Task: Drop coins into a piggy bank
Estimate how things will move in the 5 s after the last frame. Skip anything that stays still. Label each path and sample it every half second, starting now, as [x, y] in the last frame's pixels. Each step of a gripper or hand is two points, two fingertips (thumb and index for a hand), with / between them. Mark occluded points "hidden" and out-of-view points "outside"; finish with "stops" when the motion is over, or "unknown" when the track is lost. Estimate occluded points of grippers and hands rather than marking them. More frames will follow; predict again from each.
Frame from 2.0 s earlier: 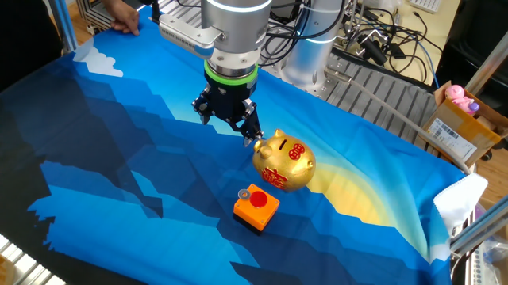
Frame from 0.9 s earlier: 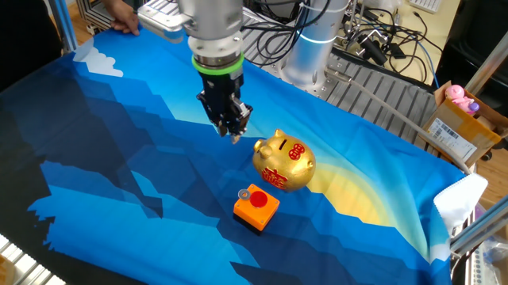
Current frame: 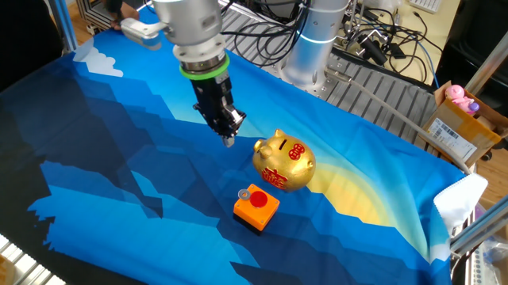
gripper: [229, 145]/[229, 145] [220, 158]/[220, 158] [219, 168]/[214, 165] [220, 178]/[211, 172] [229, 182]/[220, 176] [229, 186]/[221, 180] [232, 188]/[225, 182] [242, 190]/[236, 184] [245, 192]/[239, 186] [249, 192]/[246, 189] [248, 193]/[245, 190]

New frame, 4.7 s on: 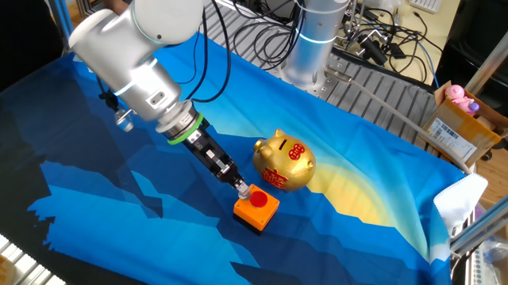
silver coin: [244, 194] [243, 194] [242, 195] [241, 193] [246, 180] [259, 157] [274, 146] [277, 142] [277, 139] [275, 138] [267, 149]
golden piggy bank: [284, 162] [284, 162] [284, 162] [284, 162] [284, 162] [284, 162] [284, 162] [284, 162] [277, 170] [268, 182] [256, 199]
orange box with red button: [256, 209] [256, 209] [256, 209] [256, 209] [256, 209] [256, 209] [256, 209] [256, 209] [252, 214] [247, 222] [234, 240]
blue patterned tablecloth: [221, 170] [221, 170] [221, 170] [221, 170] [221, 170] [221, 170] [221, 170] [221, 170] [219, 172] [217, 174] [214, 178]
human hand on the right: outside outside outside outside outside outside [112, 81]/[110, 94] [239, 115]/[230, 125] [292, 142]/[281, 149] [279, 154]/[268, 160] [266, 165]/[251, 166]
human hand on the left: outside outside outside outside outside outside [81, 113]/[98, 123] [82, 123]/[98, 135] [83, 128]/[98, 141] stops
gripper: [248, 193]/[245, 190] [247, 192]/[246, 190] [245, 193]/[244, 192] [244, 190]/[244, 189] [248, 180]/[248, 179] [263, 154]/[263, 153] [277, 143]/[277, 142] [283, 133]/[283, 133] [282, 132]/[282, 132] [280, 133]/[280, 132] [275, 143]/[274, 142]

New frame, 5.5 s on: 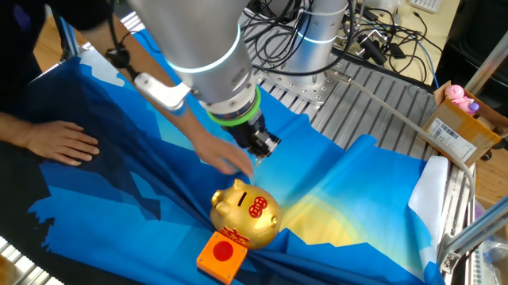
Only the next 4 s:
silver coin: [259, 161] [250, 174] [241, 186] [242, 189] [242, 193] [242, 195] hidden hidden hidden
human hand on the right: [252, 175]/[234, 173] [138, 132]/[133, 130] [11, 111]/[15, 116] [26, 107]/[30, 108] [44, 103]/[48, 99] [55, 101]/[60, 93] stops
gripper: [263, 155]/[263, 155] [256, 166]/[255, 165] [246, 179]/[246, 179] [246, 185]/[245, 184] [246, 188]/[245, 188] [246, 190]/[246, 189] [248, 190]/[248, 190] [256, 194]/[242, 186] [259, 180]/[251, 174]

